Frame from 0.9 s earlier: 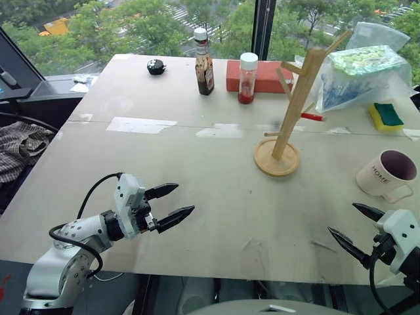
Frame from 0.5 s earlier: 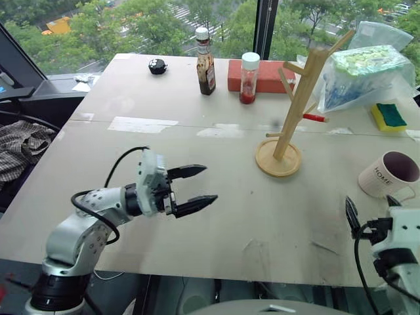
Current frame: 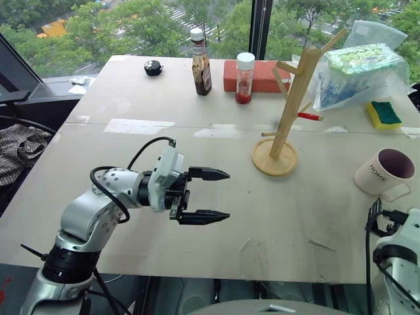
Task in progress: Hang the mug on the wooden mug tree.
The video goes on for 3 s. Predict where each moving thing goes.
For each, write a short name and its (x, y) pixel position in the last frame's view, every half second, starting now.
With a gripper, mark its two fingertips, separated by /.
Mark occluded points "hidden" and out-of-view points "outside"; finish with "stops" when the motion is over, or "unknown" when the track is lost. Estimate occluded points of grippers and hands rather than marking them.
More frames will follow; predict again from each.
pale pink HOME mug: (385, 174) (385, 174) (380, 174) (359, 162) (326, 143) (294, 144) (300, 145)
left gripper: (230, 177)/(230, 215) (229, 175)/(229, 215) (225, 168)/(228, 205) (207, 162)/(213, 195) (196, 164)/(203, 196) (192, 166)/(200, 198) (192, 162)/(202, 192)
right gripper: (411, 199)/(380, 197) (403, 188)/(392, 190) (402, 182)/(397, 184) (383, 153)/(380, 158) (349, 126)/(347, 132) (310, 127)/(309, 133) (336, 150)/(326, 162)

